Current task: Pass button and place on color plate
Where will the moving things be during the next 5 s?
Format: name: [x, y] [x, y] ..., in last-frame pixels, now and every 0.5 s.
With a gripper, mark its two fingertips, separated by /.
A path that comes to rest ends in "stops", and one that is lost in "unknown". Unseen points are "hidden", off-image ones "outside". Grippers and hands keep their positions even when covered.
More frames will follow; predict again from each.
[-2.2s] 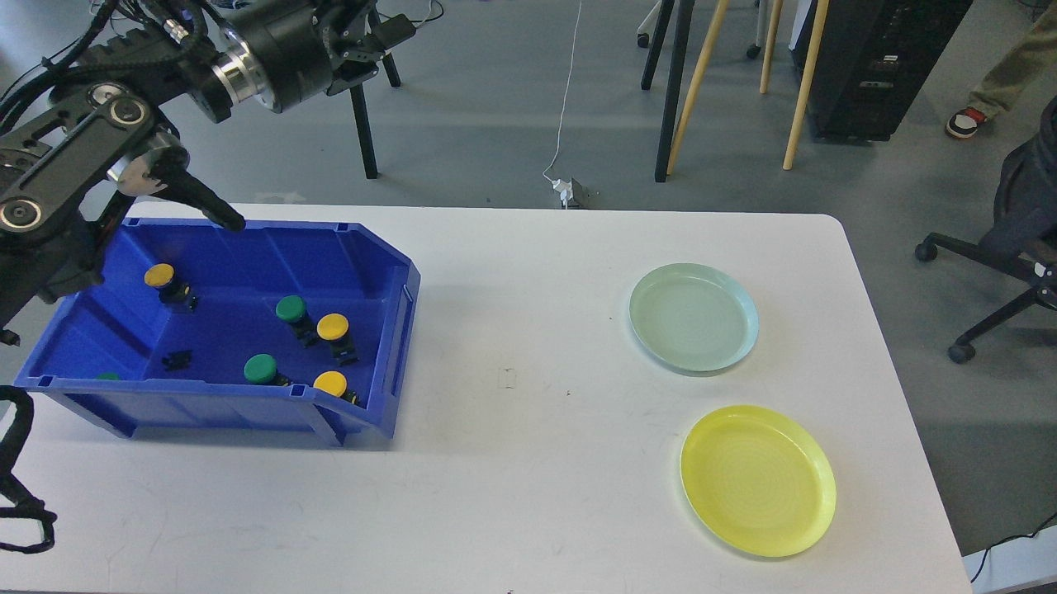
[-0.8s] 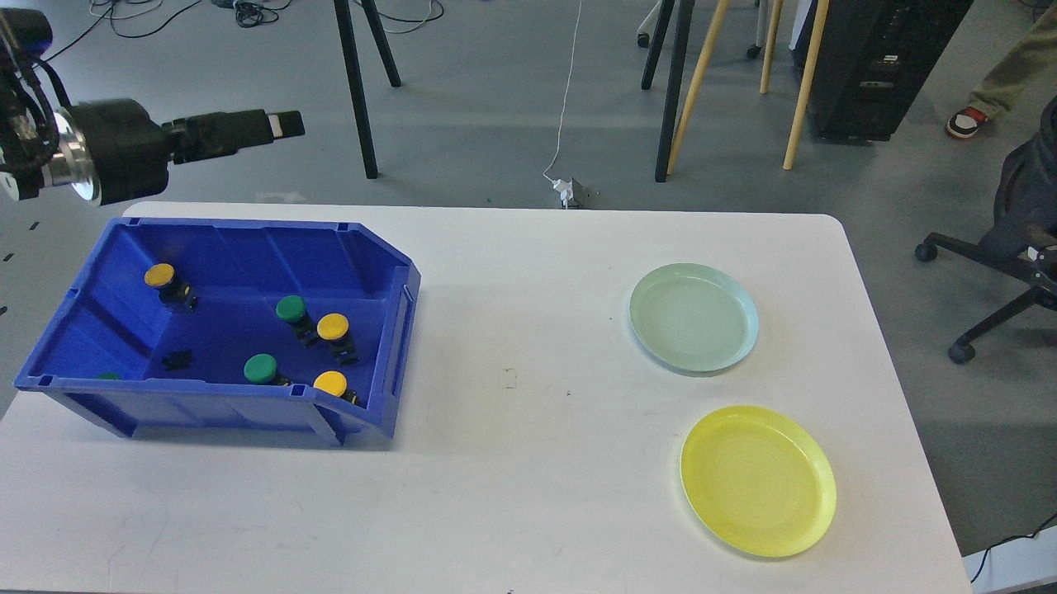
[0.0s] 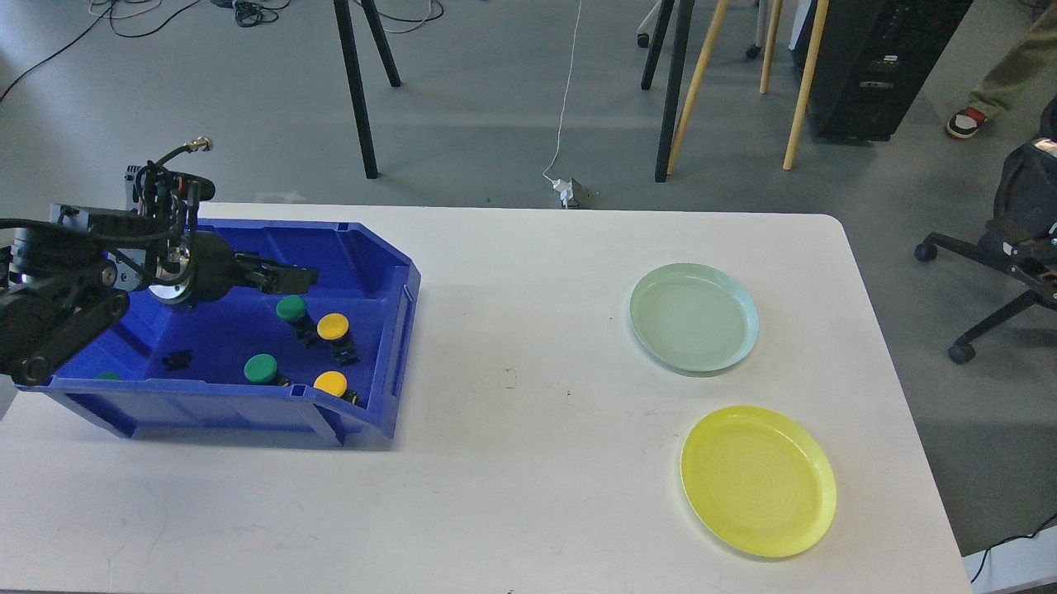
green push button: [296, 318] [296, 318] [296, 318] [297, 317] [297, 315] [272, 293] [228, 235] [335, 65] hidden hidden hidden
robot's left gripper: [306, 278]/[249, 265] [304, 305]/[248, 292] [305, 308]/[251, 295] [301, 315]/[262, 306] [295, 313]/[274, 308] [274, 307]/[253, 301] [219, 237]/[196, 235] [283, 17]/[259, 15] outside outside outside
robot's right gripper: [1033, 145]/[995, 218] [1031, 147]/[994, 219] [1025, 149]/[989, 221] [1021, 151]/[988, 222] [1021, 151]/[989, 223] [964, 160]/[941, 227] [925, 152]/[907, 217] [876, 107]/[860, 173] [885, 3]/[840, 87] outside/[723, 69] outside/[698, 30]

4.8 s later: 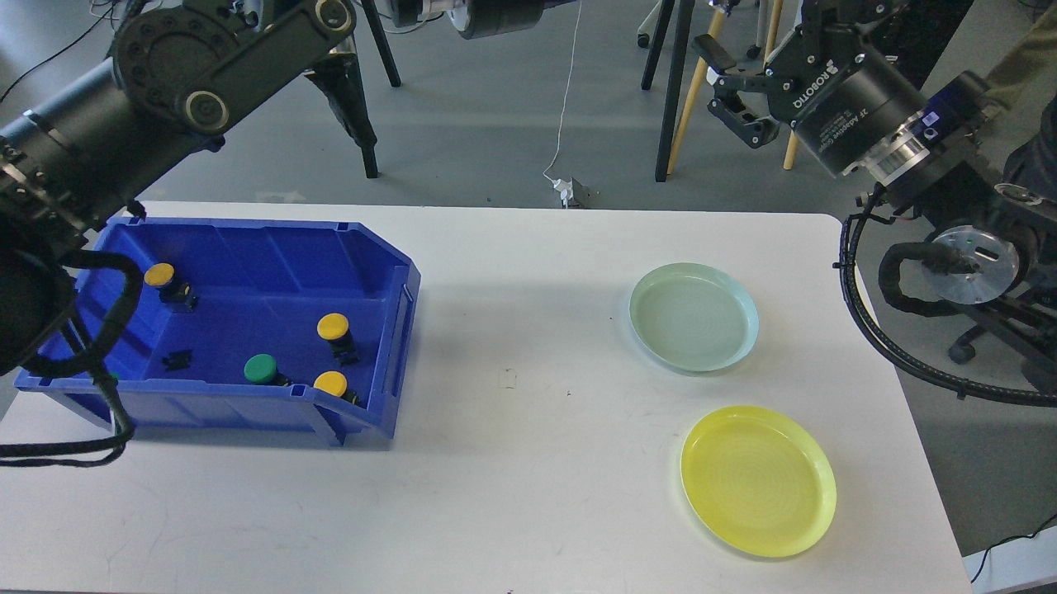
green push button: hidden [740, 2] hidden hidden hidden [750, 3] [791, 111] [743, 268] [710, 308] [683, 334] [682, 335]
robot's left gripper: outside outside outside outside outside outside outside outside outside outside [320, 110]/[265, 113]
robot's right gripper: outside/[697, 36] outside/[698, 10] outside outside outside outside [823, 135]/[819, 141] [755, 269]/[754, 279] [735, 280]/[737, 315] [753, 255]/[752, 299] [864, 162]/[844, 212]

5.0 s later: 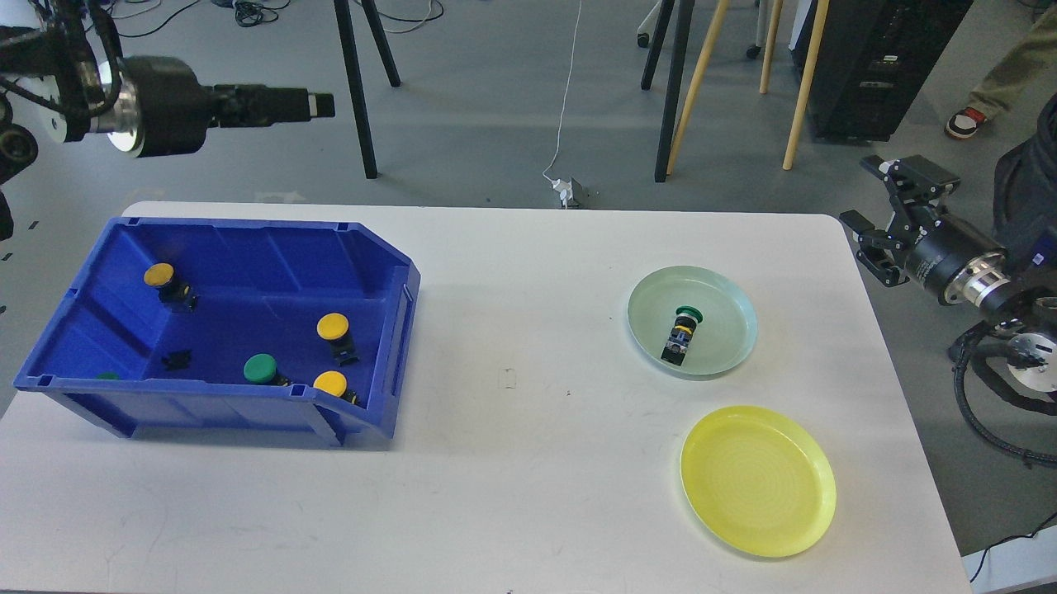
yellow push button: [337, 337] [337, 337] [337, 337] [337, 337] [337, 337] [340, 336] [302, 288] [296, 172] hidden hidden hidden
robot's left gripper: [317, 120]/[262, 121] [302, 314]/[249, 291] [355, 357]/[306, 334] [355, 345]/[307, 324] [355, 335]/[317, 320] [345, 333]/[332, 327] [301, 287]/[288, 281] [287, 153]/[272, 150] outside outside outside
robot's right gripper: [865, 161]/[845, 212] [880, 155]/[860, 207] [875, 160]/[857, 211] [873, 161]/[855, 213] [873, 161]/[855, 212] [871, 160]/[853, 211] [863, 162]/[847, 213] [839, 147]/[823, 199] [785, 32]/[750, 96] outside/[710, 21] outside

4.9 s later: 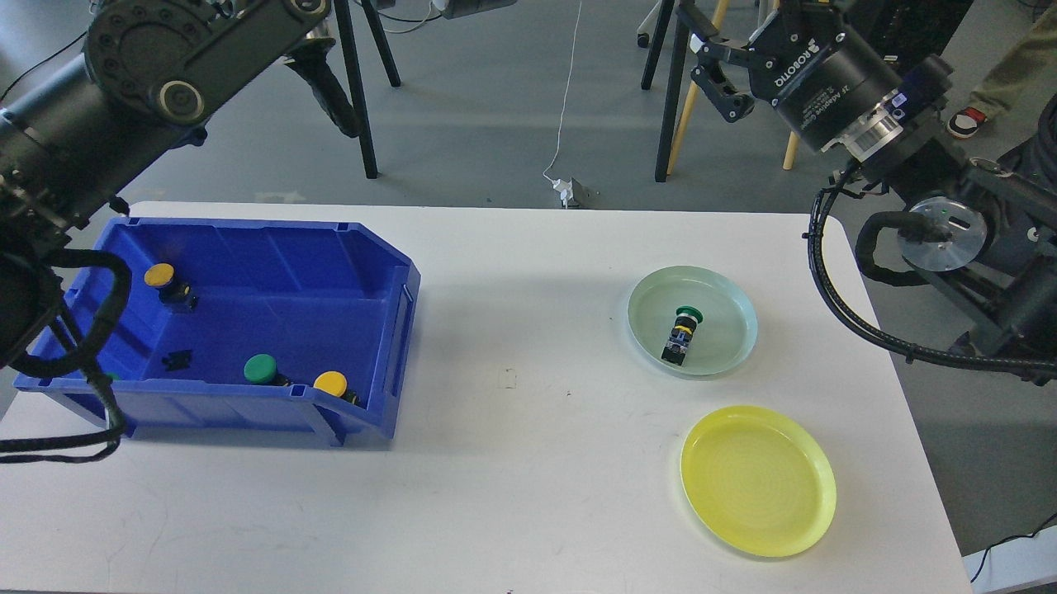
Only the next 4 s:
yellow push button: hidden hidden hidden hidden hidden [761, 348] [793, 431] [760, 433] [742, 434]
robot's right gripper: outside/[680, 0] outside outside outside outside [760, 242]/[757, 252] [807, 415]/[806, 431] [777, 426]/[780, 482] [862, 241]/[844, 305]

